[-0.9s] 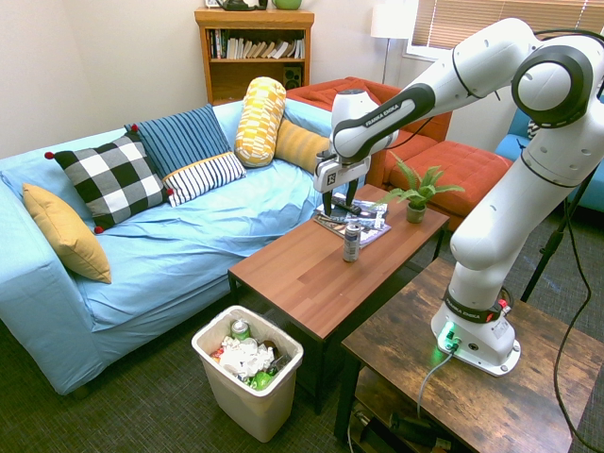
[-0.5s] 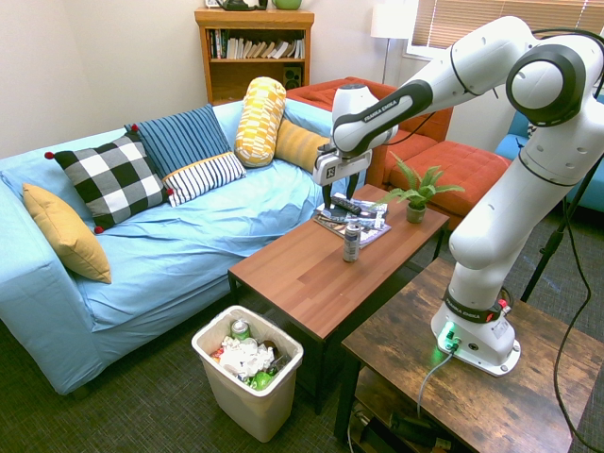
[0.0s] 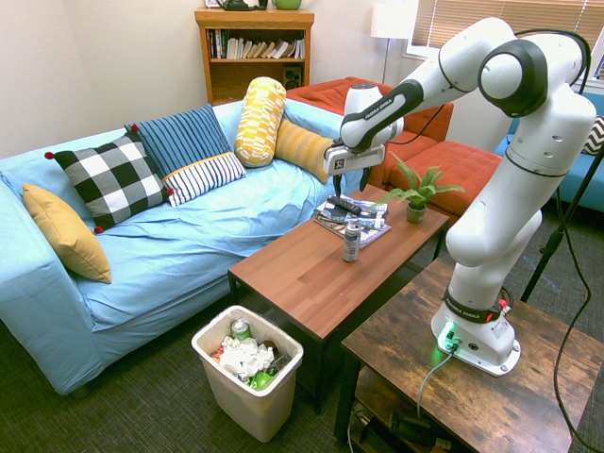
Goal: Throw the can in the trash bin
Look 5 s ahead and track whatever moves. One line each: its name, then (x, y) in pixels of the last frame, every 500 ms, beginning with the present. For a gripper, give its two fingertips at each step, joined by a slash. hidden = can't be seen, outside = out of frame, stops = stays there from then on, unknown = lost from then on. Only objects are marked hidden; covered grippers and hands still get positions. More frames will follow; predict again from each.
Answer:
silver drink can: (351, 243) (351, 243) (351, 243) (351, 243) (351, 243) (351, 243) (347, 245) (312, 260) (278, 275) (251, 292) (252, 311)
robot gripper: (338, 197)/(361, 190) (344, 214)/(367, 209) (347, 228)/(371, 223) (347, 235)/(369, 230) (341, 238)/(364, 232) (343, 239)/(365, 233) (340, 240)/(357, 235) (305, 257)/(322, 250) (270, 275)/(288, 265) (243, 292)/(261, 280) (244, 310)/(262, 297)

